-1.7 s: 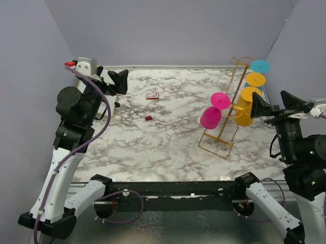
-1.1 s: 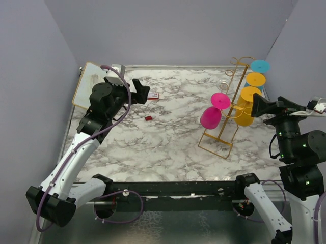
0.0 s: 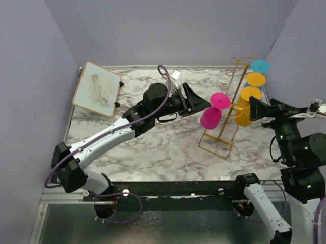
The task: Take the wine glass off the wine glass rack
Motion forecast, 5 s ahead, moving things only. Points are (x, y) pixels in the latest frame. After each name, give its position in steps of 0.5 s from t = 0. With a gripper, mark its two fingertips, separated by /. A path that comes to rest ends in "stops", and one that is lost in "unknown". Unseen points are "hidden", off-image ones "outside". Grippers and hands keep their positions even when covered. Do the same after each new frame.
pink wine glass: (214, 111) (214, 111) (214, 111) (214, 111) (212, 111) (211, 109) (210, 107) (208, 104) (203, 102) (181, 94) (154, 78)
robot's left gripper: (203, 107)/(210, 103) (209, 98)/(216, 95) (211, 100)/(216, 98) (212, 99)/(215, 98) (211, 100)/(214, 98) (213, 99)/(214, 99) (213, 97)/(213, 97) (213, 95)/(213, 95) (205, 90)/(206, 90) (181, 86)/(181, 86) (152, 85)/(153, 86)
robot's right gripper: (252, 96)/(272, 98) (253, 95)/(272, 98) (254, 95)/(274, 98) (254, 95)/(274, 98) (254, 94)/(273, 98) (254, 94)/(273, 98) (254, 94)/(273, 98) (254, 95)/(273, 98) (255, 94)/(274, 98) (241, 91)/(261, 86) (209, 89)/(216, 77)

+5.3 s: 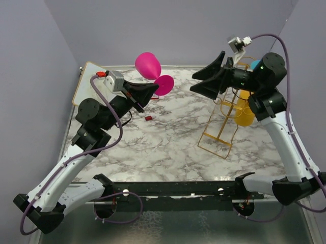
pink wine glass: (154, 73) (160, 72) (160, 74) (167, 76) (177, 79) (178, 80) (177, 80) (176, 82) (176, 81) (159, 87) (133, 106)
robot's left gripper: (157, 83)/(157, 84) (161, 81)/(161, 81) (162, 83)/(162, 83) (147, 80)/(163, 90) (168, 84)/(180, 89) (169, 80)/(181, 81) (170, 78)/(181, 79) (172, 76)/(183, 77) (172, 75)/(182, 77) (145, 80)/(161, 84) (124, 103)/(140, 105)
robot's right gripper: (191, 87)/(193, 76) (176, 88)/(175, 83) (172, 88)/(171, 87) (181, 95)/(181, 94) (186, 108)/(186, 107) (187, 109)/(188, 108) (187, 110)/(187, 109) (186, 111)/(186, 110) (185, 113)/(185, 109) (191, 123)/(195, 96) (204, 122)/(216, 92)

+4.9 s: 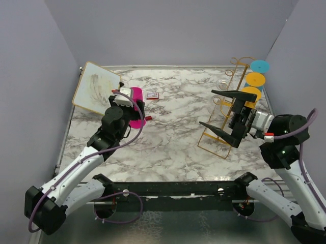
pink wine glass: (135, 105) (120, 109) (121, 113) (121, 117) (121, 120) (121, 122) stops
robot's left gripper: (127, 99)/(143, 102) (112, 106)/(128, 105) (107, 111)/(122, 108) (108, 113)/(124, 110) (105, 116)/(123, 111) (99, 122)/(114, 112) (100, 111)/(118, 104) (134, 72)/(151, 70) (179, 77)/(189, 74) (209, 76)/(216, 73) (216, 78)/(222, 76)
robot's right gripper: (201, 121)/(212, 92) (211, 123)/(226, 94) (212, 121)/(228, 93) (214, 118)/(231, 91) (215, 119)/(232, 91) (215, 111)/(234, 86) (217, 99)/(237, 81) (224, 66)/(247, 61) (215, 62)/(239, 60) (239, 62)/(263, 60) (243, 64)/(268, 61)

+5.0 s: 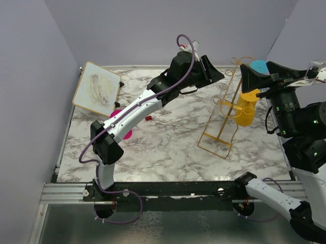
clear wine glass: (218, 98) (218, 98) (218, 98) (218, 96) (218, 94) (216, 93) (214, 91) (209, 86) (195, 82) (181, 78) (169, 74)
robot's left gripper: (216, 79)/(222, 76) (215, 82)/(222, 79) (217, 83)/(222, 81) (218, 83)/(221, 82) (220, 82)/(221, 81) (217, 80)/(218, 80) (216, 79)/(216, 78) (213, 72)/(213, 72) (184, 70)/(185, 70) (166, 65)/(167, 65) (168, 73)/(168, 74)
robot's right gripper: (243, 64)/(268, 61) (245, 65)/(270, 62) (244, 65)/(270, 62) (246, 66)/(271, 62) (246, 67)/(271, 63) (246, 67)/(271, 63) (245, 68)/(269, 64) (244, 68)/(268, 64) (221, 72)/(242, 63) (175, 84)/(181, 76) (177, 87)/(179, 83)

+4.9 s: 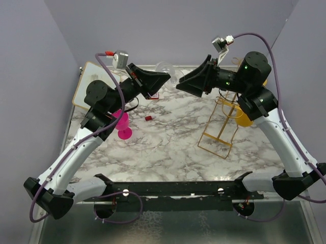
clear wine glass: (169, 75) (170, 72) (169, 75) (184, 74) (179, 91) (180, 93) (178, 94) (175, 95) (161, 103) (149, 111) (146, 119)
robot's left gripper: (168, 73)/(169, 73) (168, 74)/(169, 75) (170, 77)/(170, 78) (162, 71)/(171, 83) (175, 85)/(184, 87) (174, 85)/(181, 88) (175, 85)/(181, 88) (174, 86)/(180, 89) (169, 85)/(177, 89) (146, 103)/(157, 112) (140, 110)/(152, 117)
robot's right gripper: (177, 86)/(179, 81) (177, 86)/(177, 85) (177, 85)/(177, 84) (190, 103)/(190, 102) (191, 119)/(191, 118) (192, 121)/(192, 120) (190, 121)/(190, 121) (189, 121)/(189, 121) (190, 130)/(190, 108) (200, 138)/(208, 113) (204, 133)/(216, 106)

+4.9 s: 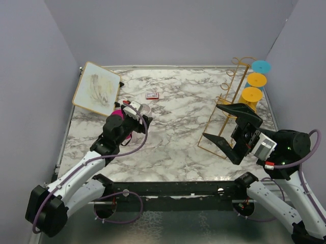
robot's left gripper: (140, 111)/(152, 118) (141, 112)/(152, 119) (142, 114)/(153, 120) (141, 113)/(154, 121) (138, 110)/(154, 119) (137, 100)/(154, 111) (152, 89)/(167, 100) (192, 118)/(205, 133) (188, 116)/(201, 131) (178, 114)/(191, 132) (172, 120)/(184, 139)
robot's right gripper: (204, 133)/(216, 106) (206, 134)/(220, 107) (206, 135)/(219, 108) (207, 135)/(222, 108) (208, 135)/(222, 108) (209, 129)/(224, 100) (226, 69)/(253, 53) (246, 56)/(275, 52) (248, 52)/(272, 57) (276, 68)/(298, 81) (257, 82)/(275, 95)

